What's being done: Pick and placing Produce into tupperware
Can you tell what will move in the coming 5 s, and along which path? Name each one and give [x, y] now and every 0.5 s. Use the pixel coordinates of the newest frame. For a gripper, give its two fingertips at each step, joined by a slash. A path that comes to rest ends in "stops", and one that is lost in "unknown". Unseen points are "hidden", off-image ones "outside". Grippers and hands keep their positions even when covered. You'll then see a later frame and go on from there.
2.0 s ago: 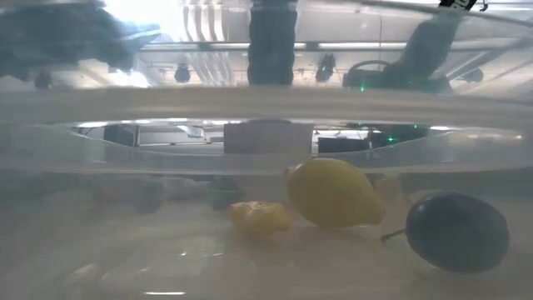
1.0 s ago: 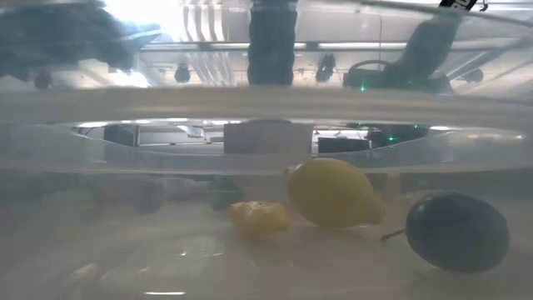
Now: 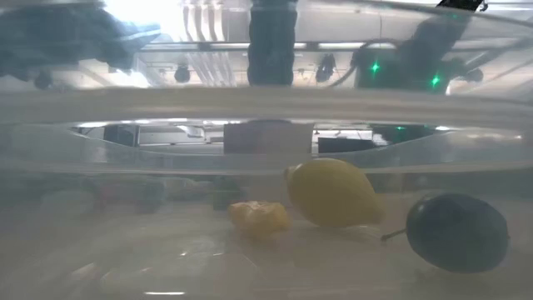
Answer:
large yellow lemon: [403, 172] [409, 113] [399, 49] [371, 9] [348, 17] [347, 57] [356, 98] [362, 139] [358, 175] [345, 191] [351, 191]
orange segment: [260, 217] [260, 217] [260, 217] [260, 217] [260, 217] [260, 217] [260, 217] [260, 217] [260, 217] [242, 215] [242, 217]
robot's left gripper: [155, 31]/[155, 31] [155, 31]/[155, 31] [154, 27]/[154, 27] [153, 21]/[153, 21] [153, 18]/[153, 18] [152, 21]/[152, 21] [152, 21]/[152, 21] [153, 22]/[153, 22] [153, 22]/[153, 22] [153, 22]/[153, 22] [156, 28]/[156, 28]
robot's right gripper: [360, 174]/[377, 173] [352, 121]/[367, 128] [353, 50]/[360, 65] outside/[321, 21] outside/[267, 2] outside/[274, 42] [276, 72]/[299, 104] [283, 100]/[304, 126] [275, 98]/[303, 129] [253, 82]/[281, 108] [287, 25]/[302, 30]

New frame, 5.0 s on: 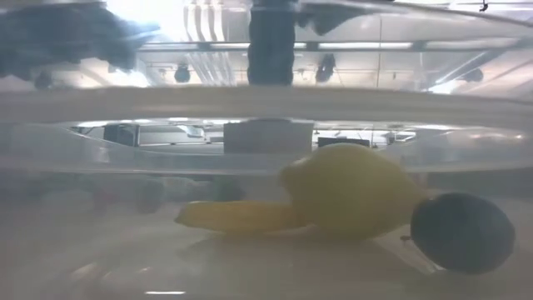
dark plum: [462, 233] [456, 232] [444, 232] stops
robot's left gripper: [156, 28]/[156, 28] [161, 37]/[161, 37] [161, 33]/[161, 33] [162, 33]/[162, 33] [162, 31]/[162, 31] stops
robot's right gripper: [287, 25]/[302, 30] [358, 64]/[366, 59] outside/[375, 8] [404, 52]/[380, 61] [379, 108]/[354, 114] [359, 160]/[334, 160] [347, 183]/[325, 181] [349, 191]/[326, 190] [343, 190]/[331, 190] [340, 190]/[333, 190] [328, 128]/[322, 130]

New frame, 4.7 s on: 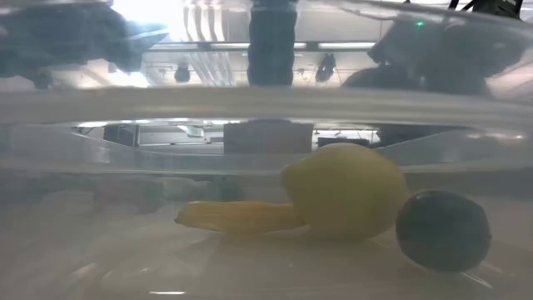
large yellow lemon: [346, 192] [346, 192] [346, 192] [346, 192] [346, 192] [346, 192] [351, 192] [363, 192] [372, 193] stops
orange segment: [242, 217] [242, 217] [242, 217] [242, 217] [242, 217] [242, 217] [226, 233] [195, 265] stops
dark plum: [443, 231] [443, 231] [442, 231] [442, 232] [442, 232] [442, 232] [444, 232] [452, 234] [471, 235] stops
blackberry: hidden hidden hidden [268, 101] [267, 107] [267, 112] [256, 146] [234, 208] stops
robot's left gripper: [163, 29]/[163, 29] [162, 27]/[162, 27] [162, 25]/[162, 25] [159, 17]/[159, 17] [160, 17]/[160, 17] [162, 21]/[162, 21] [164, 25]/[164, 25] [164, 29]/[164, 29] [168, 39]/[168, 39] stops
robot's right gripper: [339, 184]/[332, 184] [325, 86]/[319, 89] [279, 54]/[273, 60] [231, 81]/[226, 87] [247, 85]/[241, 92] [248, 87]/[241, 96] [256, 84]/[245, 97] [259, 60]/[249, 70] [324, 93]/[315, 97] [347, 140]/[332, 142] [340, 173]/[319, 172]

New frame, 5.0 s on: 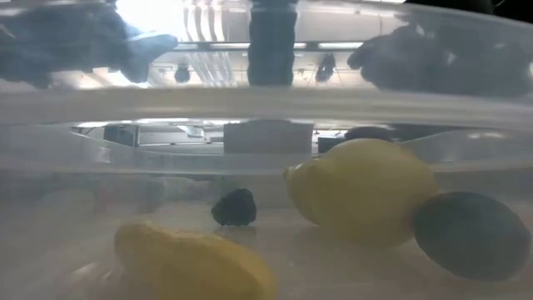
dark red cherry: hidden hidden hidden hidden hidden hidden hidden [252, 102] [202, 128] [167, 158] [155, 184]
robot's left gripper: [171, 39]/[171, 39] [171, 38]/[171, 38] [171, 36]/[171, 36] [171, 37]/[171, 37] [171, 37]/[171, 37] [171, 37]/[171, 37] [171, 36]/[171, 36] [169, 29]/[169, 29] stops
robot's right gripper: [340, 173]/[319, 172] [332, 184]/[314, 184] [329, 183]/[313, 184] [328, 192]/[315, 193] [324, 194]/[319, 194] [326, 188]/[322, 188] [310, 91]/[307, 95] [258, 74]/[255, 78] [189, 115]/[190, 118] [183, 128]/[185, 132] [179, 85]/[184, 102]

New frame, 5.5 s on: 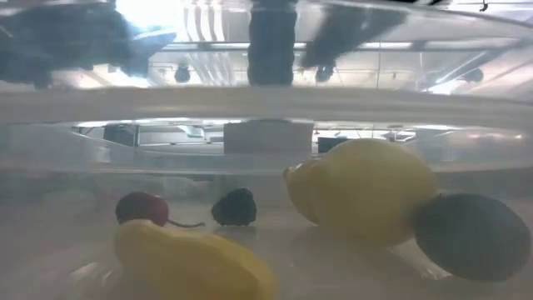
robot's left gripper: [169, 32]/[169, 32] [169, 27]/[169, 27] [170, 13]/[170, 13] [185, 69]/[185, 69] [138, 105]/[138, 102] [101, 121]/[110, 114] [73, 131]/[84, 126] [63, 159]/[74, 157] [71, 166]/[81, 165] [78, 168]/[88, 167] [79, 171]/[89, 170]
robot's right gripper: [290, 61]/[287, 63] outside/[367, 3] [377, 17]/[366, 26] [346, 48]/[343, 52] [346, 59]/[343, 63] [347, 66]/[344, 70] [351, 63]/[346, 69] [351, 65]/[346, 70] [351, 65]/[347, 70] [352, 69]/[347, 73] [352, 71]/[348, 75]

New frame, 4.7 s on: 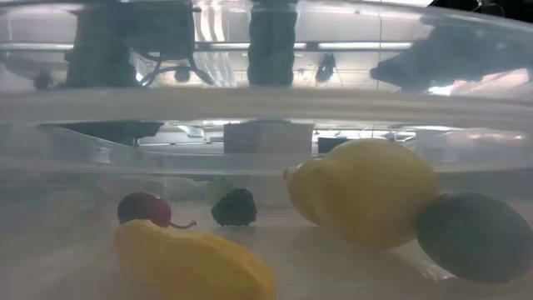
red strawberry: [98, 194] [98, 194] [98, 194] [98, 194] [98, 194] [101, 183] [115, 150] [166, 85] [222, 60] [209, 115] [227, 116]
robot's left gripper: [78, 169]/[88, 167] [79, 171]/[89, 169] [75, 170]/[85, 168] [72, 174]/[81, 172] [75, 174]/[81, 173] [78, 169]/[78, 169] [100, 125]/[100, 125] [144, 55]/[144, 55] [180, 26]/[180, 26] [164, 63]/[164, 63] [178, 57]/[178, 57]

